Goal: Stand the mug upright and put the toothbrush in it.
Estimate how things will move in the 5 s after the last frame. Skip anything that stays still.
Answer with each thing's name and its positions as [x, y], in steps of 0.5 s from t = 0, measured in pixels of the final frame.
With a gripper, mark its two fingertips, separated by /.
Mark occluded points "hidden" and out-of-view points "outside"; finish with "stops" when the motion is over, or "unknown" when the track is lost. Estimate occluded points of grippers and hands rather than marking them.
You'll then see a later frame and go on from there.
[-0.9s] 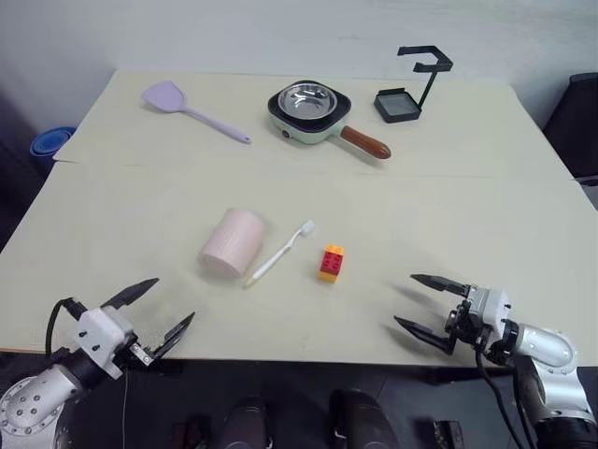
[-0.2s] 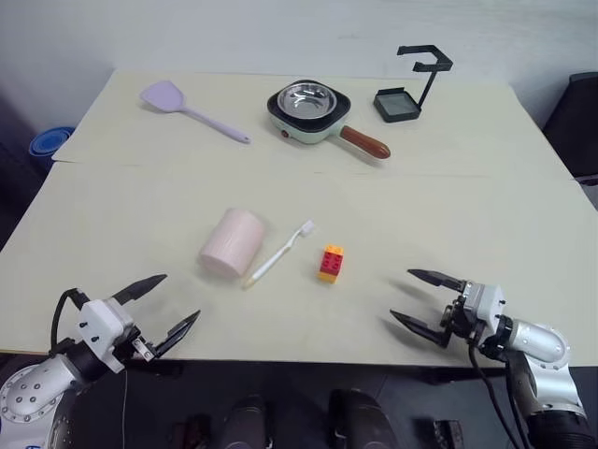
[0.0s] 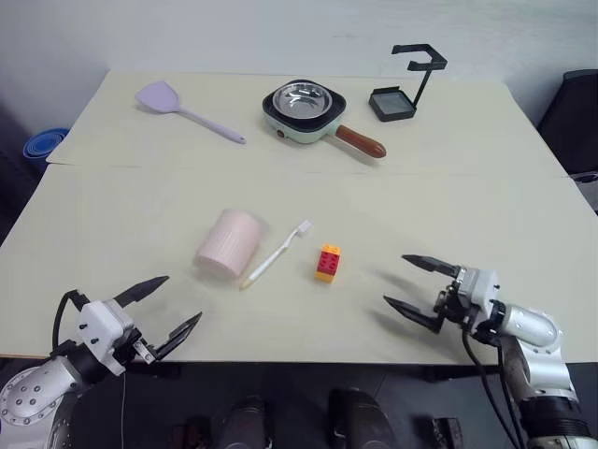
red and yellow toy brick: [328, 263] [326, 264] [381, 223] [440, 210] [457, 212] [459, 213] [459, 214] [460, 214] [461, 214] [464, 215] [467, 216]
pink mug: [229, 244] [226, 246] [228, 245] [222, 247] [223, 247] [223, 246] [223, 245] [223, 243] [222, 241] [271, 247] [330, 248]
left gripper: [169, 277]/[202, 312] [210, 285]/[235, 330] [222, 285]/[246, 334] [215, 270]/[243, 315] [90, 291]/[132, 310] [133, 253]/[138, 259] [169, 242]/[164, 247] [191, 241]/[188, 247] [213, 240]/[211, 247] [258, 235]/[257, 241] [312, 226]/[313, 231]
right gripper: [402, 256]/[383, 297] [332, 251]/[324, 281] [380, 210]/[367, 230] [448, 194]/[426, 203] [416, 224]/[402, 260] [394, 243]/[381, 288] [391, 252]/[376, 296] [390, 259]/[372, 303] [389, 266]/[369, 310] [409, 264]/[386, 306] [434, 264]/[407, 305]

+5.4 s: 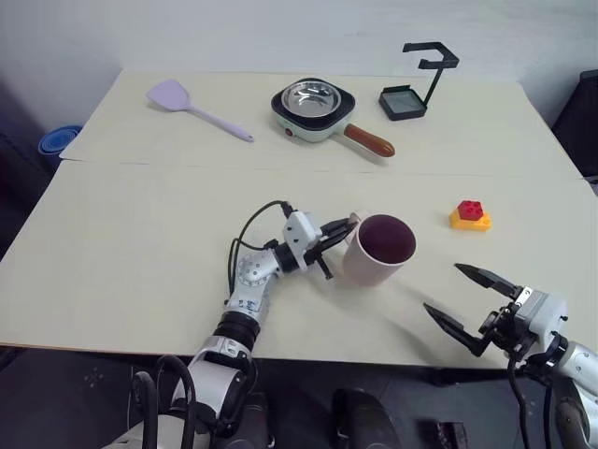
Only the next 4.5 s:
pink mug: [377, 249] [373, 259] [366, 263] [370, 265] stops
white toothbrush: hidden hidden [266, 250] [273, 250] [274, 249] [278, 249] [286, 224] [340, 233] [394, 242] [410, 248]
left gripper: [356, 219]/[358, 224] [339, 219]/[350, 239] [239, 223]/[257, 259] [142, 263]/[169, 291] [228, 239]/[247, 260] [278, 245]/[285, 256] [282, 225]/[285, 232] [333, 210]/[339, 230] [384, 194]/[394, 228] [365, 191]/[377, 229]
right gripper: [454, 265]/[423, 303] [447, 253]/[415, 292] [435, 242]/[406, 280] [431, 245]/[410, 294] [438, 240]/[417, 290] [435, 230]/[407, 279] [471, 263]/[439, 305] [483, 261]/[446, 300] [494, 258]/[452, 295] [489, 259]/[448, 294]

